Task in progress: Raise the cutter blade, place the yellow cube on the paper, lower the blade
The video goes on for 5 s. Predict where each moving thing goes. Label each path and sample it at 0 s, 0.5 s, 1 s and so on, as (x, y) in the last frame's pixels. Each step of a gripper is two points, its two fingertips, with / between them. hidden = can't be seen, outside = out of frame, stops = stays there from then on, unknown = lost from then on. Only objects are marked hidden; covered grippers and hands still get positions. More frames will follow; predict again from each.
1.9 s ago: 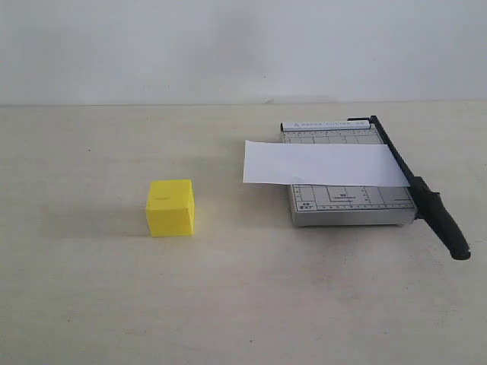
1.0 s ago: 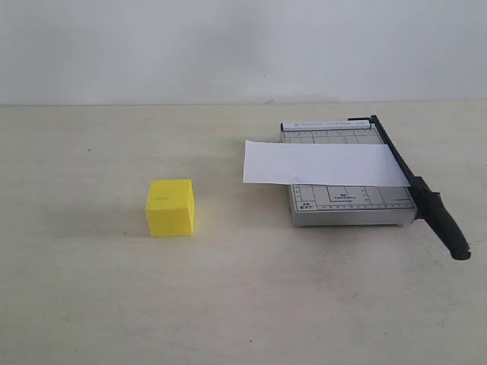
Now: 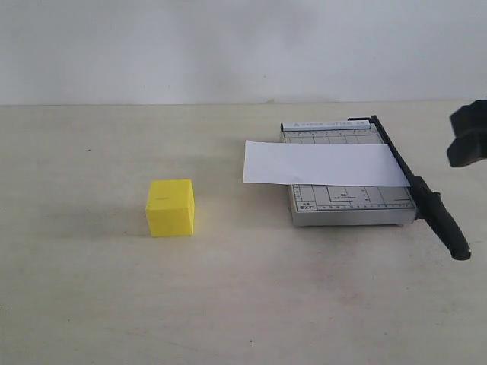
black cutter blade arm: (425, 195) (425, 195) (425, 195) (425, 195) (425, 193) (429, 181) (432, 161) (433, 140) stops
robot's right gripper: (472, 138)/outside (439, 180)/outside (436, 205)/(483, 201) (431, 204)/(472, 201) (433, 218)/(465, 216) (445, 212)/(463, 211) (462, 150)/(482, 148) (445, 101)/outside (483, 119)/outside outside outside

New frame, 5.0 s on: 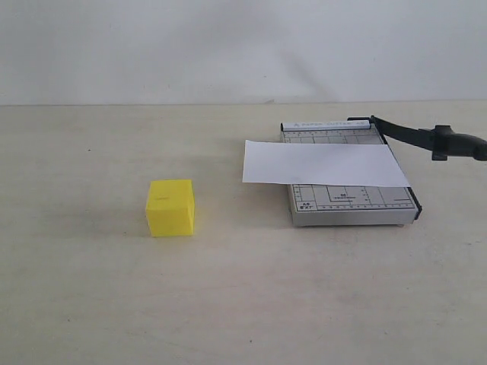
white paper strip: (323, 163) (323, 163) (323, 163) (323, 163) (323, 163) (323, 163) (323, 163) (323, 163) (330, 163) (345, 160) (332, 154)
robot's left gripper: outside outside outside (104, 87)/(106, 87) (252, 120)/(254, 121) (298, 131)/(300, 132) (312, 146)/(314, 147) (318, 152)/(320, 153) (321, 163)/(323, 165) (337, 158)/(339, 160) (305, 91)/(332, 104)

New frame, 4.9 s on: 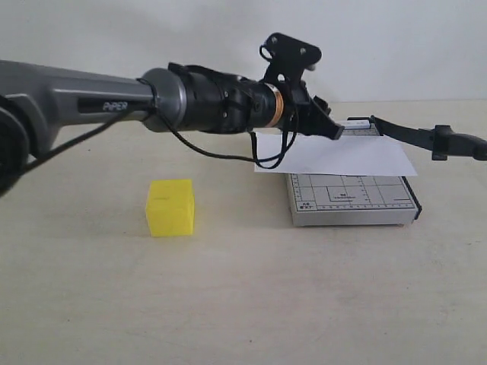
white paper strip: (332, 154) (332, 154) (332, 154) (333, 154) (334, 154) (345, 159) (352, 162) (348, 161) (346, 160) (349, 162) (355, 164)
robot's left gripper: (306, 101)/(330, 113) (292, 126)/(318, 140) (303, 127)/(329, 141) (306, 134)/(331, 148) (307, 142)/(332, 155) (322, 150)/(348, 164) (318, 149)/(345, 162) (317, 141)/(344, 154) (307, 137)/(333, 152) (298, 128)/(323, 142) (311, 144)/(337, 157)

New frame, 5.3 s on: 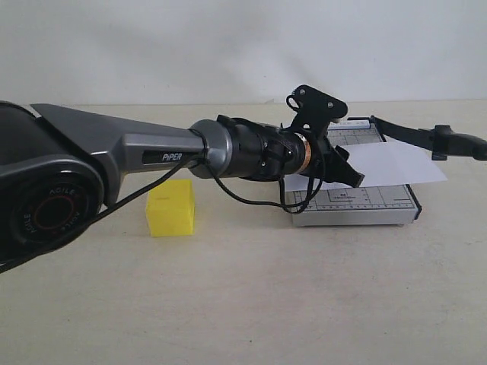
robot's left gripper: (319, 149)/(345, 163) (327, 146)/(352, 162) (303, 99)/(329, 115) (293, 132)/(317, 146) (310, 139)/(312, 141) (322, 151)/(325, 152) (327, 160)/(330, 161) (333, 162)/(336, 163) (292, 115)/(307, 123) (163, 95)/(200, 112) (132, 131)/(175, 134)

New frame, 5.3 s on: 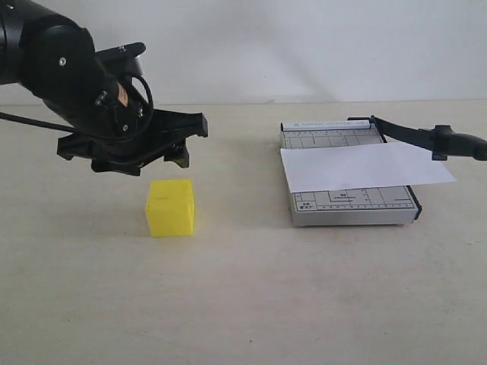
yellow cube: (170, 208) (170, 208) (170, 208) (170, 208) (170, 208) (170, 208) (170, 208) (168, 209) (189, 148) (275, 133) (310, 140)
robot's left gripper: (139, 167)/(186, 160) (123, 177)/(175, 173) (119, 174)/(185, 170) (128, 195)/(192, 191) (143, 189)/(204, 185) (139, 201)/(199, 200) (146, 201)/(205, 200) (150, 206)/(192, 207) (173, 142)/(215, 147) (287, 111)/(328, 118) (295, 128)/(335, 137)

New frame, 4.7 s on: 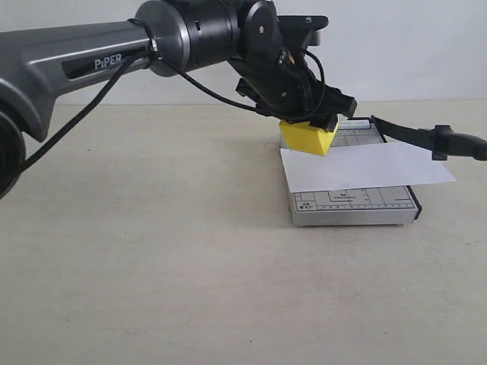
yellow cube: (310, 128) (310, 148) (310, 147) (311, 147) (313, 146) (316, 145) (317, 144) (318, 142) (316, 151) stops
robot's left gripper: (293, 117)/(333, 125) (294, 136)/(333, 146) (293, 139)/(331, 151) (296, 134)/(333, 145) (298, 142)/(335, 152) (298, 141)/(336, 151) (301, 135)/(339, 144) (302, 131)/(340, 141) (297, 129)/(345, 141) (308, 87)/(359, 96) outside

